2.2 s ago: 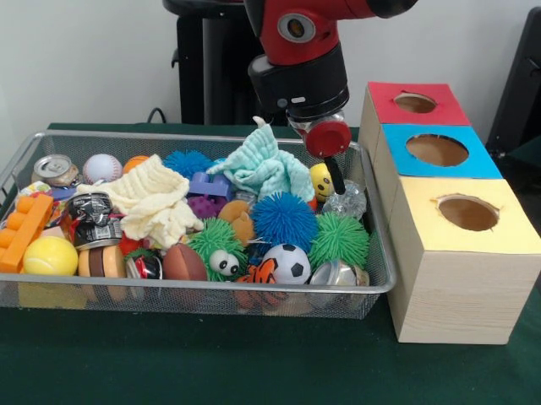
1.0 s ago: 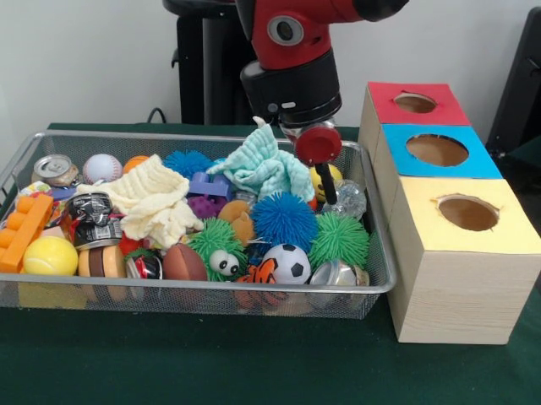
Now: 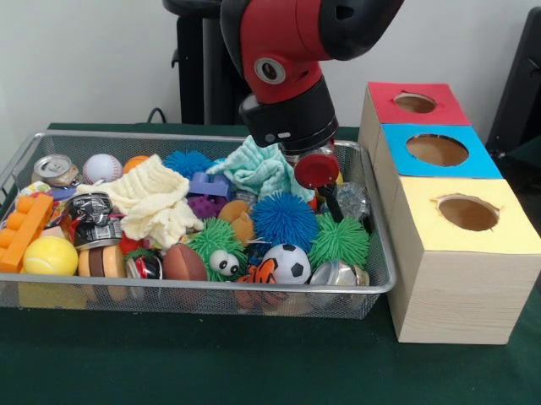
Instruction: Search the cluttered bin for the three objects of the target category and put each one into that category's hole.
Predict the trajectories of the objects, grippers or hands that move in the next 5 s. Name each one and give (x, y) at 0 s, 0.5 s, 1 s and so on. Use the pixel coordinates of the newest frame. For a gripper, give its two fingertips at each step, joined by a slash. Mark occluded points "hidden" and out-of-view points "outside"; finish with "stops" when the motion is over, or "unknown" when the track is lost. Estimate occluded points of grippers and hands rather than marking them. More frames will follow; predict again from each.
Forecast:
crushed clear plastic bottle: (347, 203) (347, 203) (347, 202) (347, 202) (348, 198) (352, 176) (362, 136) (376, 94) (397, 57) (412, 36) (418, 35)
gripper: (338, 200)/(341, 216) (338, 200)/(341, 217) (340, 198)/(343, 213) (342, 199)/(343, 203) (342, 197)/(343, 202) (350, 169)/(352, 174) (360, 121)/(363, 126) (368, 83)/(371, 87) (401, 35)/(405, 37) (412, 17)/(415, 18) (419, 19)/(422, 19)

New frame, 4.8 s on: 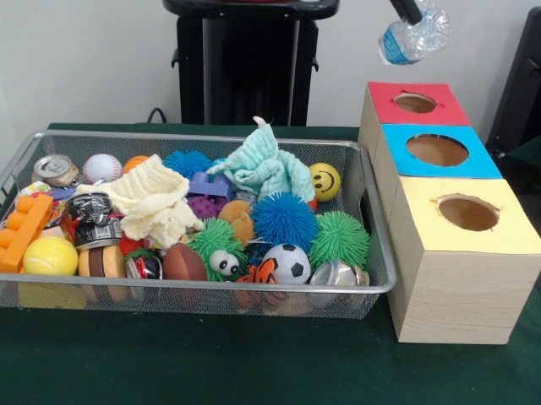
crushed clear plastic bottle: (413, 33) (429, 42) (441, 51) (450, 60) (457, 71) (448, 86) (440, 100) (451, 104) (459, 112) (454, 128) (445, 143)
gripper: (414, 16)/(417, 16) (430, 25)/(433, 25) (436, 30)/(439, 30) (441, 40)/(444, 40) (453, 52)/(455, 52) (442, 70)/(444, 70) (434, 81)/(436, 81) (447, 85)/(449, 85) (454, 94)/(456, 95) (449, 116)/(452, 117) (440, 129)/(443, 130)

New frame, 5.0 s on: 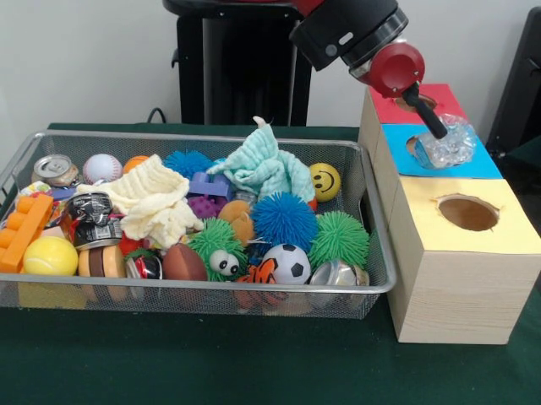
crushed clear plastic bottle: (445, 143) (437, 146) (434, 145) (434, 143) (435, 142) (433, 139) (432, 132) (432, 132) (436, 138) (442, 140) (445, 141)
gripper: (440, 129)/(443, 130) (430, 134)/(432, 136) (426, 134)/(429, 136) (427, 132)/(429, 134) (427, 132)/(430, 134) (425, 127)/(428, 129) (421, 121)/(424, 124) (421, 122)/(424, 124) (427, 129)/(430, 132) (434, 131)/(436, 133) (436, 132)/(439, 134)

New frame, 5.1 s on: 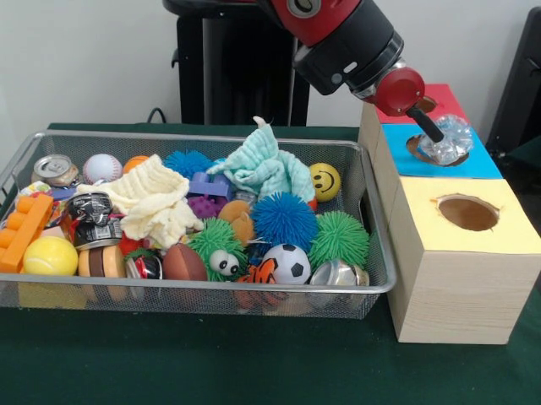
gripper: (436, 132)/(439, 134) (435, 132)/(437, 134) (432, 131)/(437, 135) (423, 131)/(436, 142) (419, 129)/(433, 139) (410, 78)/(428, 85) (323, 61)/(340, 70) (244, 66)/(257, 78) (222, 68)/(234, 80) (220, 85)/(232, 98) (221, 106)/(234, 121)

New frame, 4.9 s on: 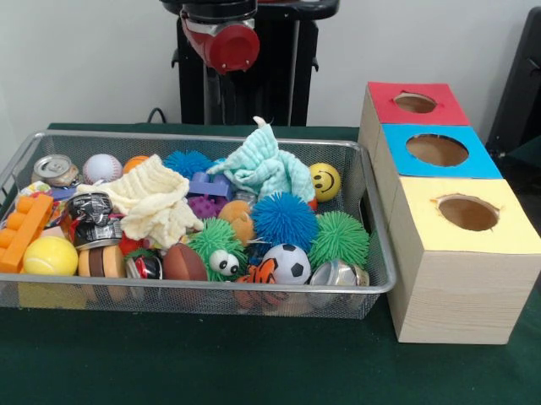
gripper: (218, 103)/(232, 118) (231, 116)/(245, 130) (219, 130)/(233, 144) (215, 134)/(229, 149) (208, 134)/(222, 149) (203, 138)/(216, 154) (192, 146)/(206, 161) (179, 147)/(192, 161) (183, 146)/(197, 160) (189, 151)/(203, 165) (188, 176)/(202, 189)

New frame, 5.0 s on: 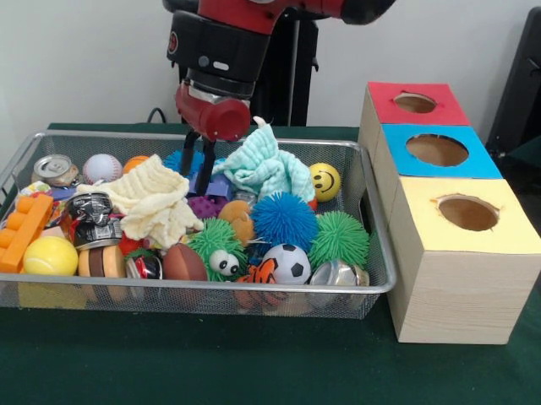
mint green cloth: (264, 166) (265, 166) (276, 168) stops
gripper: (188, 176)/(202, 189) (195, 192)/(208, 205) (202, 201)/(219, 216) (201, 197)/(219, 214) (196, 193)/(214, 209) (187, 188)/(204, 204) (185, 186)/(202, 202) (185, 185)/(202, 201) (188, 184)/(206, 200) (194, 183)/(213, 198) (190, 165)/(209, 180)

